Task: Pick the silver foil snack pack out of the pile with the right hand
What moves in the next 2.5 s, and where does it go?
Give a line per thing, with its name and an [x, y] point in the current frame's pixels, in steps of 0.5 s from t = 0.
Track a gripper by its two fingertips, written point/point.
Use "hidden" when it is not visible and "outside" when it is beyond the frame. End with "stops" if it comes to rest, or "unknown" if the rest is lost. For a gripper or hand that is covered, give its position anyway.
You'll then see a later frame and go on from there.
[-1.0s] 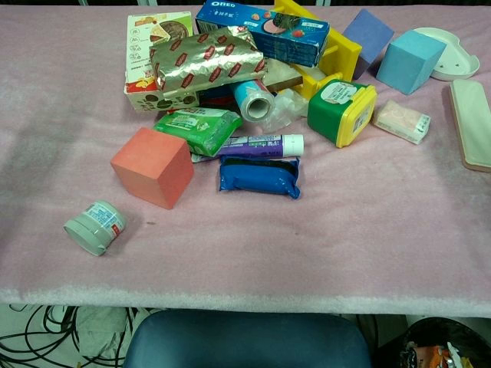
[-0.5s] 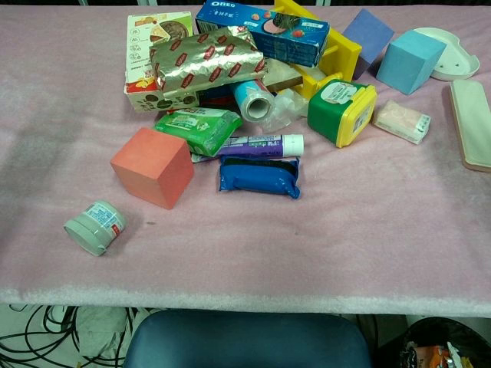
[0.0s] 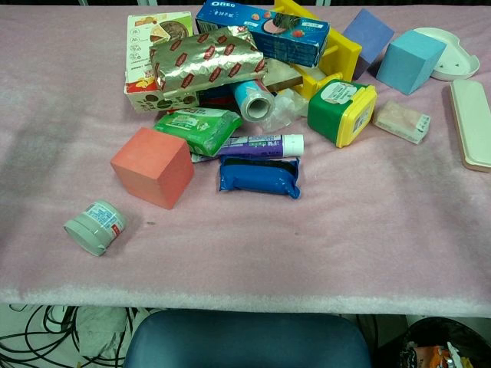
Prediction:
silver foil snack pack: [207, 61] [207, 61] [205, 63] [197, 59] [220, 30] [377, 40]
green and white cookie box: [160, 61] [160, 61] [159, 61] [151, 63] [129, 75] [89, 89]
black robot gripper: outside [313, 74]/[338, 61] [214, 73]/[227, 50] [195, 75]/[193, 54] [208, 41]/[215, 35] [372, 54]/[379, 47]

